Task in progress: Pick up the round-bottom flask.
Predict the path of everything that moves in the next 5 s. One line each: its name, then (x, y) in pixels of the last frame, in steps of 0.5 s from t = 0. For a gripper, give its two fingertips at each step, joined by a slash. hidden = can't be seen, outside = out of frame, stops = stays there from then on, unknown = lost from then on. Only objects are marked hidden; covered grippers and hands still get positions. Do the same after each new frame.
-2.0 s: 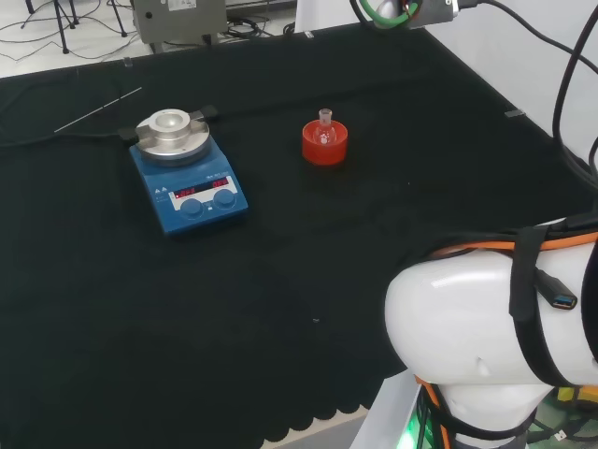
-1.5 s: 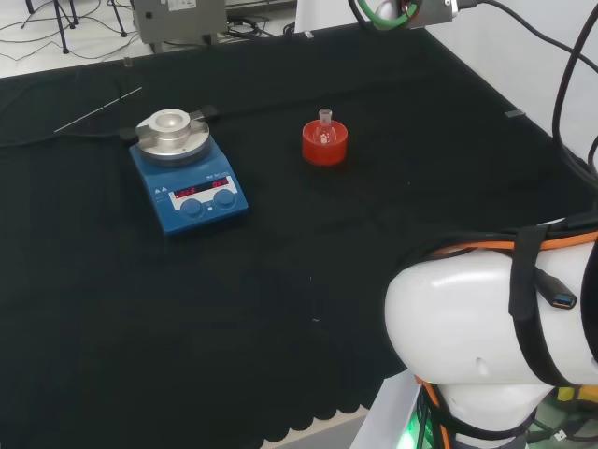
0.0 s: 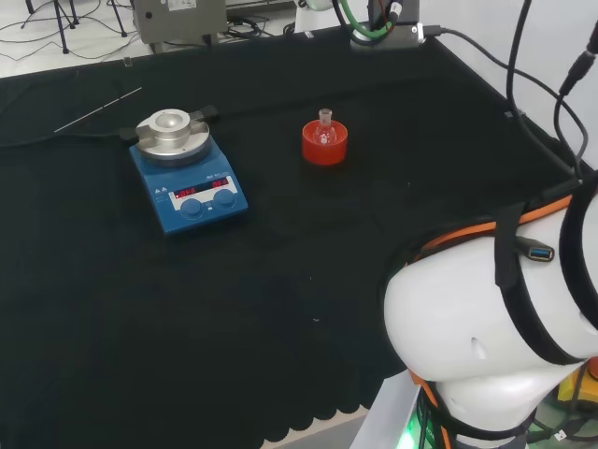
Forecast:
robot gripper: (304, 5)/(319, 0) (311, 21)/(326, 0) (313, 36)/(327, 6) (315, 54)/(330, 24) (318, 73)/(332, 42) (317, 87)/(332, 56) (315, 99)/(330, 67) (316, 107)/(330, 75) (319, 113)/(333, 81) (323, 121)/(336, 90) (321, 124)/(333, 100)

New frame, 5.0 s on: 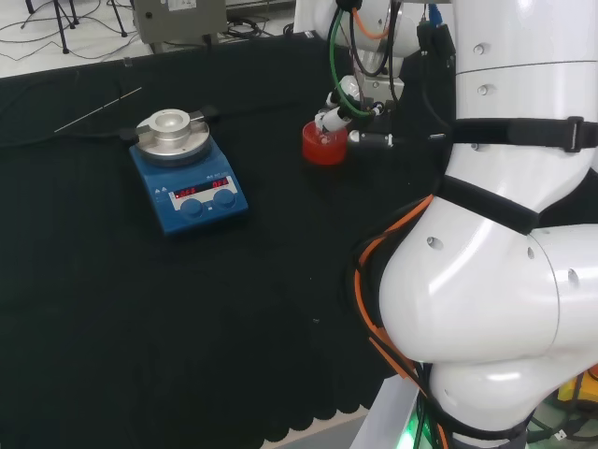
round-bottom glass flask: (324, 131) (324, 131) (324, 131) (324, 131) (324, 131) (324, 130) (322, 124) (320, 113) (317, 102) (318, 96) (321, 92)
robot gripper: (321, 124)/(333, 100) (314, 129)/(325, 107) (312, 130)/(324, 108) (311, 131)/(322, 109) (309, 132)/(320, 110) (309, 133)/(320, 113) (310, 127)/(319, 108) (311, 116)/(319, 98) (311, 104)/(319, 87) (313, 98)/(320, 81) (316, 94)/(323, 77)

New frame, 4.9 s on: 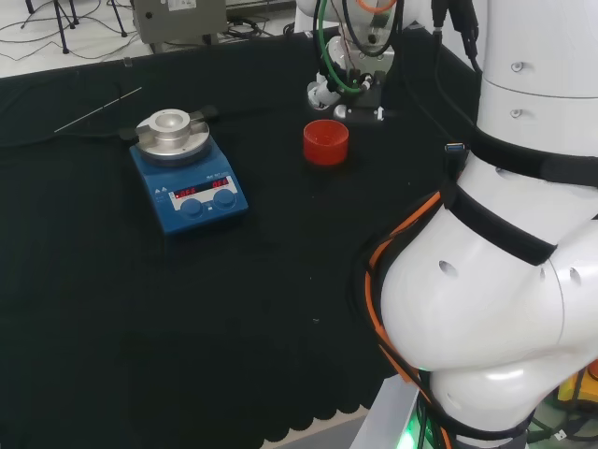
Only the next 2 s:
round-bottom glass flask: (320, 93) (321, 92) (309, 92) (301, 90) (296, 89)
robot gripper: (316, 94)/(323, 78) (318, 92)/(323, 76) (306, 90)/(311, 75) (298, 87)/(303, 72) (293, 86)/(298, 71)

